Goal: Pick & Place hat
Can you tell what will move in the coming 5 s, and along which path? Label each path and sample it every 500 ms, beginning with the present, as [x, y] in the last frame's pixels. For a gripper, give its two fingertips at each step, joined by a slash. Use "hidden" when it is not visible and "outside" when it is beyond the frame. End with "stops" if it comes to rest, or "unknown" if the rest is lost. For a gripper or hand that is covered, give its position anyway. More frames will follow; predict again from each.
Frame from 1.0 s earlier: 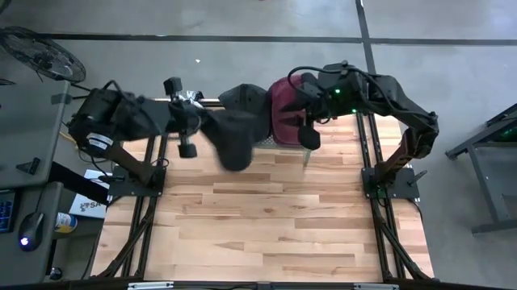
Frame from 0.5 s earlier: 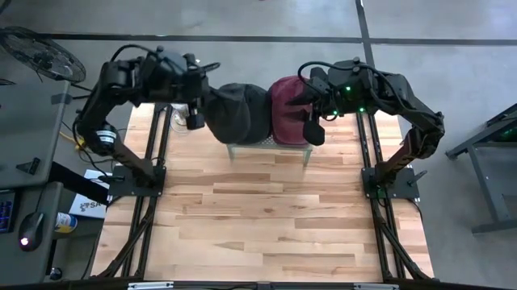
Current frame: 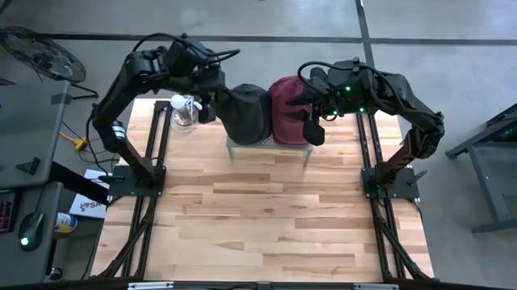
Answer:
robot's left gripper: [230, 94]/[230, 97] [241, 91]/[241, 93] [247, 81]/[248, 83] [248, 81]/[248, 83] [252, 80]/[253, 83] [252, 80]/[253, 86] [244, 63]/[248, 80] [212, 64]/[218, 81] [185, 90]/[190, 107] [188, 119]/[191, 133] [181, 131]/[184, 142]
robot's right gripper: [285, 114]/[286, 105] [286, 112]/[288, 103] [286, 112]/[288, 102] [286, 111]/[288, 102] [286, 111]/[288, 102] [287, 112]/[289, 103] [288, 112]/[290, 102] [306, 112]/[308, 102] [300, 126]/[302, 117] [293, 142]/[294, 135] [317, 150]/[316, 143]

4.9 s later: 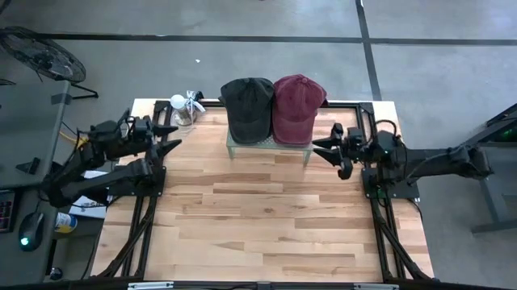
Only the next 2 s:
robot's left gripper: [180, 129]/[183, 140] [189, 136]/[192, 146] [197, 139]/[200, 148] [201, 140]/[204, 149] [201, 139]/[204, 149]
robot's right gripper: [312, 148]/[311, 142] [326, 151]/[325, 145] [323, 157]/[322, 151] [319, 160]/[319, 154] [318, 162]/[319, 155]

